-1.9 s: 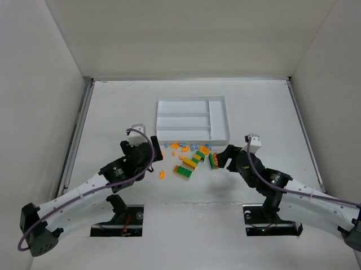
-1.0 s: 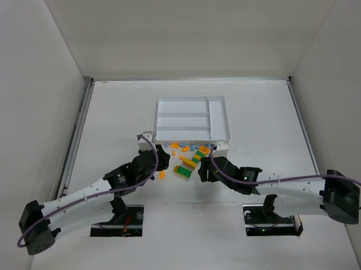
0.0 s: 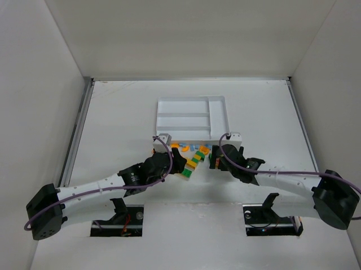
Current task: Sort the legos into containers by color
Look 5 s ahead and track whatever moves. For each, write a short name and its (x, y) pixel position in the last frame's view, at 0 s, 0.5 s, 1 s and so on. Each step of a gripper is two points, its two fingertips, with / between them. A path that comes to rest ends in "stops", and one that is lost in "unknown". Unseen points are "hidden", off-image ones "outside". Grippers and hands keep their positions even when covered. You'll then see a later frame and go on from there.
yellow brick with orange print: (217, 160) (217, 160) (217, 156) (215, 150) (211, 150) hidden hidden hidden hidden hidden (179, 145)
green flat brick: (212, 161) (212, 161) (211, 158) (210, 151) hidden hidden hidden hidden hidden hidden (173, 150)
robot's left gripper: (176, 158)/(186, 159) (176, 158)/(188, 158) (177, 158)/(188, 157) (180, 158)/(194, 157) (191, 153)/(203, 150) (196, 155)/(206, 151) (199, 154)/(204, 151) (199, 155)/(205, 152) (198, 155)/(201, 152) (185, 149)/(188, 146) (174, 138)/(175, 136)
robot's right gripper: (211, 160)/(228, 161) (210, 163)/(227, 163) (210, 160)/(224, 160) (211, 152)/(225, 153) (204, 156)/(216, 155) (198, 160)/(210, 158) (196, 160)/(208, 158) (196, 161)/(208, 159) (195, 161)/(207, 158) (197, 157)/(208, 153) (193, 141)/(199, 142)

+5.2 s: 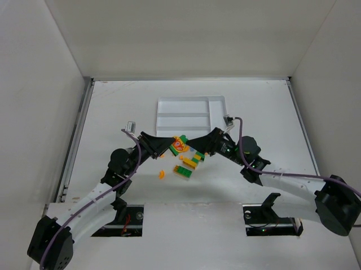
small green square brick: (184, 139) (183, 138) (185, 136) (190, 131) (188, 114) hidden hidden (174, 118) stops
yellow brick with orange print: (179, 145) (179, 145) (176, 146) (173, 148) (170, 148) (169, 148) (167, 147) (167, 145) (170, 141) stops
green flat brick: (173, 150) (174, 151) (171, 151) (168, 153) (165, 153) (164, 153) (163, 152) (163, 150) (166, 147) stops
robot's left gripper: (173, 140)/(174, 138) (173, 140)/(174, 138) (172, 141)/(172, 139) (168, 143)/(168, 141) (165, 144)/(165, 141) (163, 145)/(164, 143) (161, 146)/(162, 143) (163, 141)/(163, 138) (166, 138)/(166, 136) stops
robot's right gripper: (187, 141)/(191, 141) (183, 139)/(185, 140) (181, 138)/(182, 139) (191, 128)/(192, 129) (189, 109)/(193, 111) (187, 111)/(193, 112) (177, 120)/(190, 120) (181, 130)/(190, 131) (173, 137)/(175, 139) (171, 140)/(172, 141) (171, 140)/(172, 141)

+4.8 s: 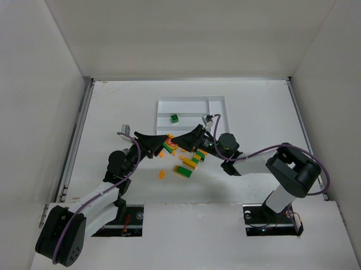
yellow brick with orange print: (171, 142) (171, 141) (171, 141) (172, 139) (176, 134) (184, 126) (198, 120) (211, 114) (215, 115) stops
green flat brick: (167, 147) (167, 146) (168, 145) (168, 143) (167, 142) (166, 141) (168, 140) (171, 140) (176, 129) (180, 121) hidden
robot's left gripper: (167, 139)/(167, 135) (164, 141)/(164, 136) (165, 144)/(166, 140) (164, 140)/(165, 138) (164, 137)/(165, 135) (163, 137)/(164, 135) (166, 141)/(168, 139) (167, 138)/(171, 136) (172, 127)/(177, 125) (175, 115)/(179, 112) (177, 119)/(181, 114)
robot's right gripper: (171, 140)/(172, 141) (172, 139)/(172, 140) (173, 138)/(174, 139) (173, 137)/(173, 138) (173, 134)/(173, 136) (184, 124)/(183, 126) (212, 115)/(215, 117) (213, 109)/(219, 111) (214, 109)/(227, 112) (212, 126)/(225, 129) (213, 128)/(225, 131)

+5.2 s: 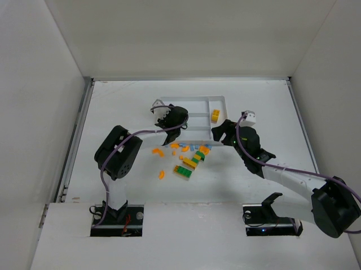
long green flat brick: (184, 172) (184, 172) (184, 172) (184, 172) (184, 172) (184, 172) (179, 165) (172, 153) (165, 143) (163, 141) (164, 139)
yellow curved brick: (179, 170) (179, 170) (179, 170) (179, 170) (179, 170) (179, 170) (175, 163) (167, 151) (160, 142) (158, 141) (159, 139)
robot's left gripper: (176, 121)/(182, 114) (173, 124)/(179, 119) (160, 146)/(167, 143) (159, 156)/(166, 153) (160, 158)/(167, 156) (160, 160)/(167, 157) (161, 159)/(170, 155) (156, 142)/(161, 137) (156, 135)/(160, 130) stops
robot's right gripper: (212, 128)/(225, 131) (211, 134)/(215, 134) (188, 167)/(195, 163) (182, 174)/(191, 167) (183, 176)/(190, 169) (184, 178)/(189, 173) (182, 175)/(187, 171) (172, 160)/(176, 159) (163, 150)/(165, 151) (161, 147)/(161, 150) (162, 144)/(162, 147)

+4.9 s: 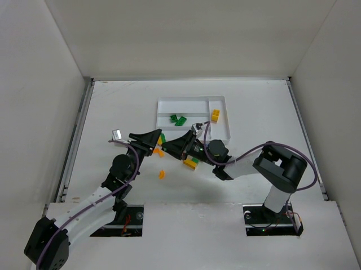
long green flat brick: (164, 140) (166, 139) (179, 132) (190, 119) (191, 110) (191, 116) (191, 120) stops
yellow curved brick: (159, 139) (162, 137) (160, 135) (162, 141) (166, 153) (167, 155) (168, 155) (177, 153) (202, 136) (220, 124) (223, 124)
robot's left gripper: (157, 133)/(160, 129) (159, 132)/(161, 129) (155, 127)/(157, 124) (159, 135)/(162, 132) (163, 146)/(168, 144) (164, 148)/(168, 146) (166, 148)/(170, 146) (175, 146)/(180, 144) (200, 127)/(206, 126) (216, 116)/(224, 116) (205, 120)/(217, 120)
robot's right gripper: (162, 144)/(162, 147) (165, 142)/(165, 146) (178, 136)/(177, 140) (189, 123)/(191, 126) (188, 115)/(194, 115) (192, 123)/(197, 121) (191, 123)/(198, 121) (202, 121)/(207, 121) (236, 130)/(244, 133) (245, 128)/(252, 132) (236, 132)/(240, 134)

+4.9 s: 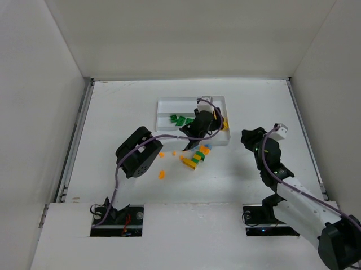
green and yellow striped brick stack: (194, 160) (194, 160) (193, 160) (190, 163) (190, 167) (192, 173) (193, 177) stops
robot's left gripper: (211, 119)/(223, 119) (176, 141)/(187, 140) (167, 161)/(178, 158) (168, 166)/(178, 164) (170, 168)/(180, 165) (174, 172)/(183, 169) (179, 173)/(187, 170) (172, 173)/(182, 170) (179, 177)/(190, 173) (183, 177)/(190, 173) (181, 174)/(186, 172)
robot's right gripper: (243, 130)/(248, 133) (202, 141)/(215, 141) (192, 155)/(203, 154) (188, 159)/(199, 159) (191, 157)/(197, 157) (193, 162)/(199, 162) (195, 164)/(203, 165) (201, 165)/(209, 166) (203, 165)/(212, 166) (207, 166)/(215, 167) (206, 167)/(215, 168)

